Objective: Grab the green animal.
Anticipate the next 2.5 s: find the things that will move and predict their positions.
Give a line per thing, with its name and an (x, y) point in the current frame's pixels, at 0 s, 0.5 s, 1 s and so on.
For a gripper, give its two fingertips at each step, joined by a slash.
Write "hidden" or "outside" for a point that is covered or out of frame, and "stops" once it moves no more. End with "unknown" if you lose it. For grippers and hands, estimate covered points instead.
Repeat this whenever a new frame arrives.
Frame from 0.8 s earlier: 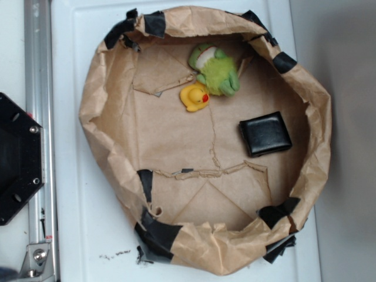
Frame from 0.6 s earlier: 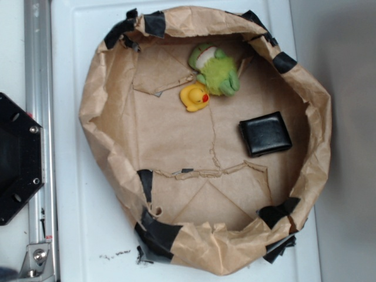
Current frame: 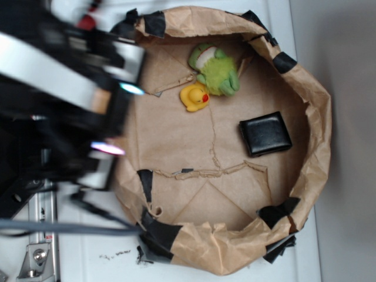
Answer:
green plush frog: (214, 69) hidden hidden (214, 69) (211, 65) (209, 78)
yellow rubber duck: (194, 97) hidden (194, 97) (194, 97) (184, 104) (179, 107)
robot's right gripper: (138, 83)/(115, 155) (244, 76)/(217, 128) (239, 73)/(219, 122) (229, 36)/(214, 86) (234, 33)/(225, 76) (219, 49)/(213, 87)

